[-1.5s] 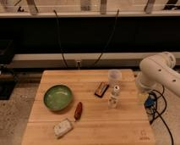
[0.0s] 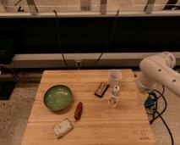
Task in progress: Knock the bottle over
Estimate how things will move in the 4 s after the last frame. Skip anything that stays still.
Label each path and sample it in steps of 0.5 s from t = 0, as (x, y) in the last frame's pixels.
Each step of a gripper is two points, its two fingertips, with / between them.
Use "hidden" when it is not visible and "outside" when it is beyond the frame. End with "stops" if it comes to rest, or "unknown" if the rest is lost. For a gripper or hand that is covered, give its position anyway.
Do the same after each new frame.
small clear bottle with white cap: (114, 97) (114, 97) (114, 97) (114, 97) (114, 97) (114, 97) (114, 97) (113, 96) (108, 95)
robot's right gripper: (139, 105)/(134, 84) (137, 106)/(131, 86) (136, 107)/(130, 87) (135, 108)/(129, 88) (133, 107)/(128, 89) (130, 103)/(127, 93) (127, 99)/(126, 96) (121, 97)/(121, 96) (116, 97)/(116, 96)

